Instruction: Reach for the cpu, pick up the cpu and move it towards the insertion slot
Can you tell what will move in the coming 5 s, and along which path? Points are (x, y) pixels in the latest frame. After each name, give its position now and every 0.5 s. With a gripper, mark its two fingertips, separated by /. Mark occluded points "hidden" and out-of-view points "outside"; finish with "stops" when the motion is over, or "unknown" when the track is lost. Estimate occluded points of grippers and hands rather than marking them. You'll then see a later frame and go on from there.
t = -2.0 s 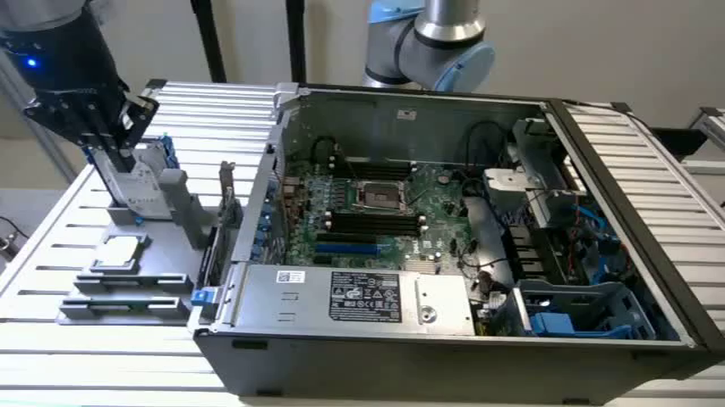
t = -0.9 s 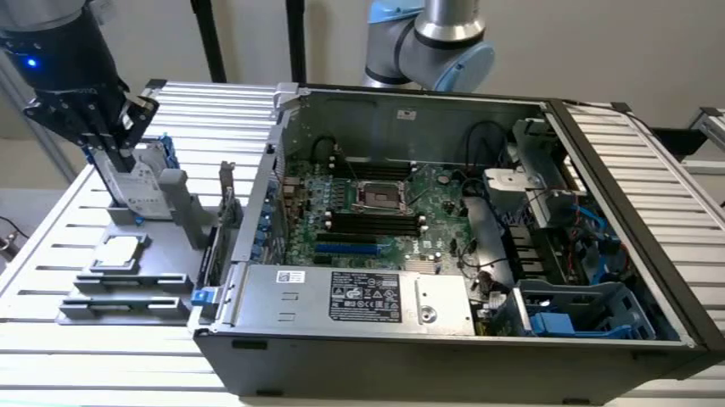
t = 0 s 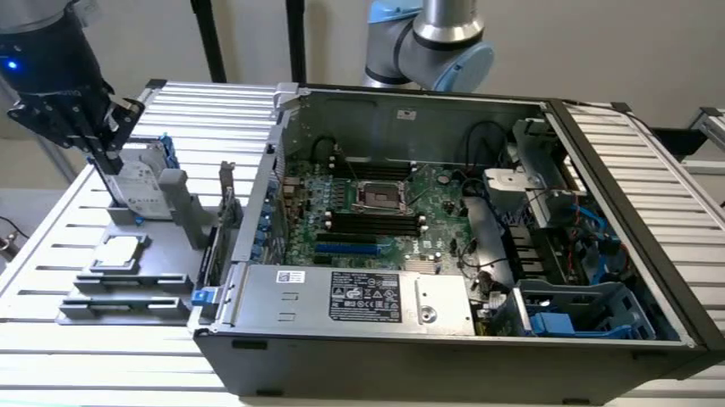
gripper: (117, 167)/(117, 167) (101, 172)/(100, 172) (86, 177)/(86, 177) (77, 180)/(76, 180) (75, 181)/(73, 181) (81, 181)/(61, 181) (92, 183)/(51, 182) (102, 187)/(46, 185) (106, 192)/(51, 190) (111, 197)/(57, 195) (114, 201)/(61, 200)

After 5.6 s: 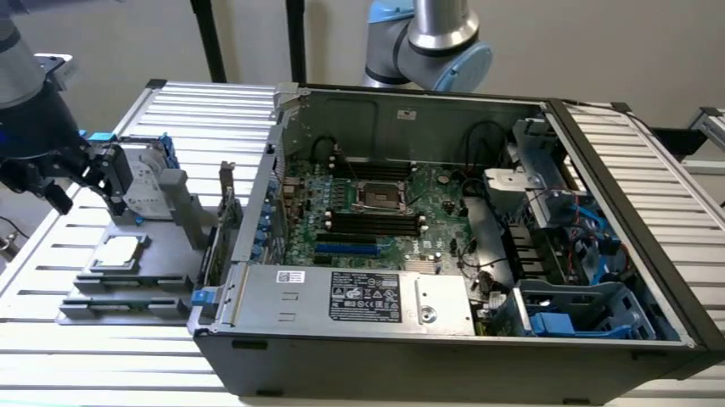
gripper: (118, 207)/(66, 206) (120, 211)/(69, 210) (123, 215)/(73, 214) (125, 219)/(76, 218) (128, 223)/(79, 222) (130, 227)/(82, 226) (132, 231)/(85, 230) (134, 235)/(87, 234) (134, 238)/(88, 238) stops

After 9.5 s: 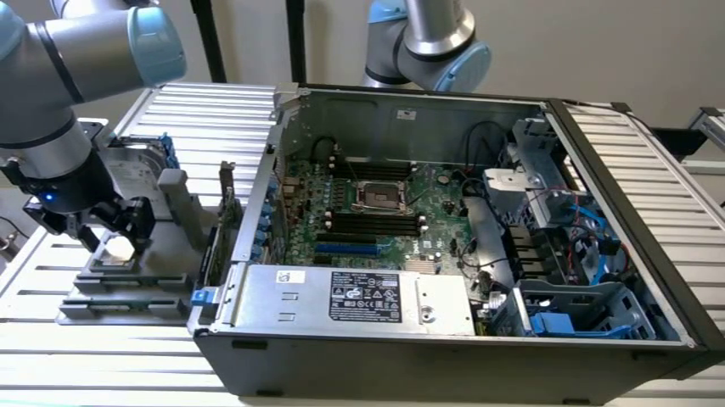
silver square CPU: (118, 251) (118, 251) (118, 251) (118, 251) (117, 249) (115, 245) (113, 242) (107, 232) (100, 221) (94, 210) (94, 198)
gripper: (137, 243)/(91, 242) (135, 244)/(94, 243) (135, 244)/(95, 243) (134, 244)/(97, 243) (133, 245)/(99, 244) (133, 244)/(99, 243) (129, 238)/(94, 237) (123, 228)/(88, 227) (119, 219)/(82, 217) (115, 208)/(77, 206) (116, 197)/(76, 195)

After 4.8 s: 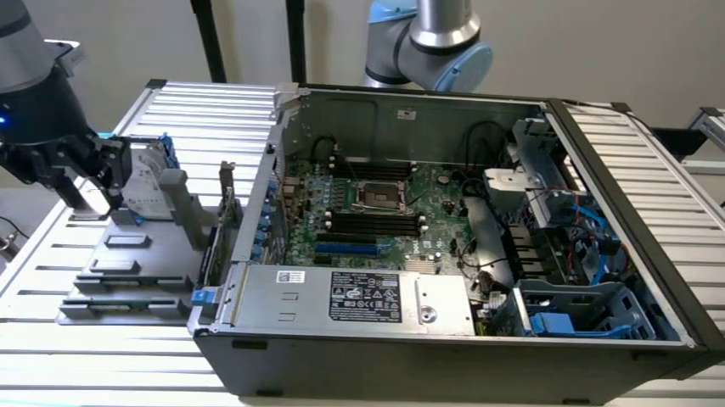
silver square CPU: (93, 202) (96, 191) (100, 180) (108, 170) (125, 161) (144, 158) (165, 157) (186, 155) (206, 153) (227, 152) (248, 150)
gripper: (115, 201)/(76, 200) (118, 190)/(78, 188) (124, 177)/(82, 175) (135, 165)/(91, 162) (153, 160)/(110, 158) (174, 158)/(131, 156) (195, 157)/(152, 155) (215, 156)/(173, 153) (235, 154)/(194, 152) (256, 153)/(215, 151) (277, 154)/(236, 151)

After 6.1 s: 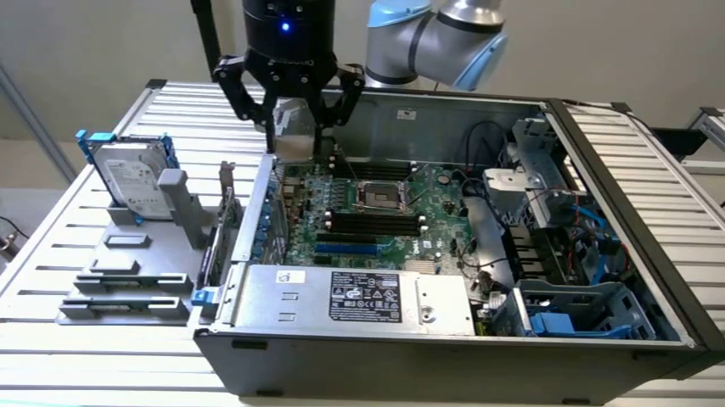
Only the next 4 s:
silver square CPU: (293, 148) (310, 145) (326, 142) (343, 140) (359, 137) (368, 132) (375, 127) (381, 123) (385, 121)
gripper: (320, 153)/(281, 151) (337, 151)/(299, 148) (353, 148)/(316, 146) (367, 145)/(331, 143) (379, 141)/(344, 139) (388, 137)/(354, 134) (393, 130)/(360, 128) (398, 126)/(366, 124) (403, 124)/(372, 121)

